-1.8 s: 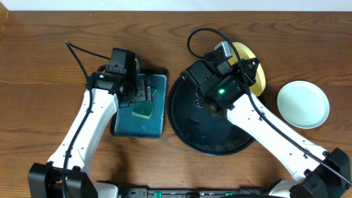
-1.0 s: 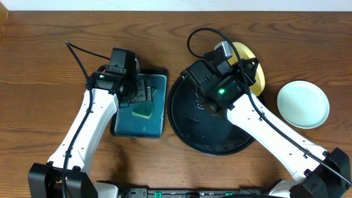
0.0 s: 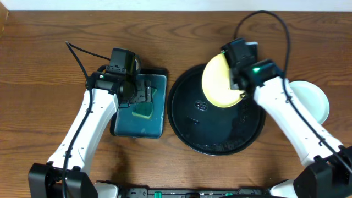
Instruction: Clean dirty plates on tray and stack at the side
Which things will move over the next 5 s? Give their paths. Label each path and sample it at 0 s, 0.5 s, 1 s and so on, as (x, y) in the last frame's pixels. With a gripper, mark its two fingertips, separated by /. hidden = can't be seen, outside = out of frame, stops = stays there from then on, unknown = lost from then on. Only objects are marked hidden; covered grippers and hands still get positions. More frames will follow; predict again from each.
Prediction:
yellow plate: (225, 80) (230, 96) (231, 92) (264, 84) (302, 94) (313, 101) (310, 103) (304, 102) (304, 102) (303, 102) (306, 101)
robot's right gripper: (249, 76)/(249, 76) (255, 98)/(255, 98) (255, 98)/(255, 98) (282, 95)/(282, 95) (328, 118)/(328, 118) (331, 120)/(331, 120) (327, 123)/(327, 123) (317, 122)/(317, 122) (315, 119)/(316, 123) (310, 120)/(312, 125) (320, 113)/(323, 120)

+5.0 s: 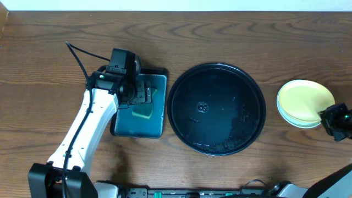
robot's left gripper: (125, 97)/(148, 95) (125, 97)/(148, 95) (125, 97)/(148, 95) (125, 97)/(148, 95) (125, 98)/(148, 96) (125, 99)/(148, 96) (120, 117)/(144, 115) (118, 126)/(143, 123) (116, 114)/(143, 115) (109, 118)/(138, 120) (108, 106)/(137, 108)
robot's right gripper: (320, 113)/(323, 120) (315, 117)/(319, 124) (286, 99)/(294, 104) (255, 92)/(266, 93) (254, 80)/(268, 80) (251, 73)/(270, 73) (246, 87)/(274, 87) (244, 94)/(273, 94) (254, 99)/(285, 98) (261, 103)/(294, 103) (261, 103)/(295, 103)

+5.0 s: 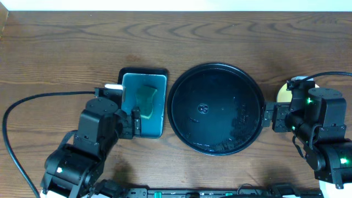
robot's left gripper: (108, 106)/(137, 108) (98, 105)/(127, 105) stops
robot's right gripper: (261, 103)/(295, 103) (261, 104)/(295, 103) (261, 104)/(295, 103) (261, 104)/(295, 103) (262, 108)/(295, 108) (265, 110)/(299, 110) (266, 109)/(299, 107) (266, 106)/(300, 104) (255, 113)/(285, 112) stops

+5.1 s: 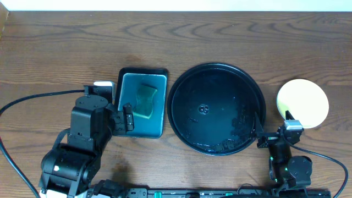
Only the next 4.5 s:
robot's left gripper: (99, 105)/(128, 105) (98, 106)/(128, 106) (91, 121)/(120, 118) (97, 116)/(121, 112) stops

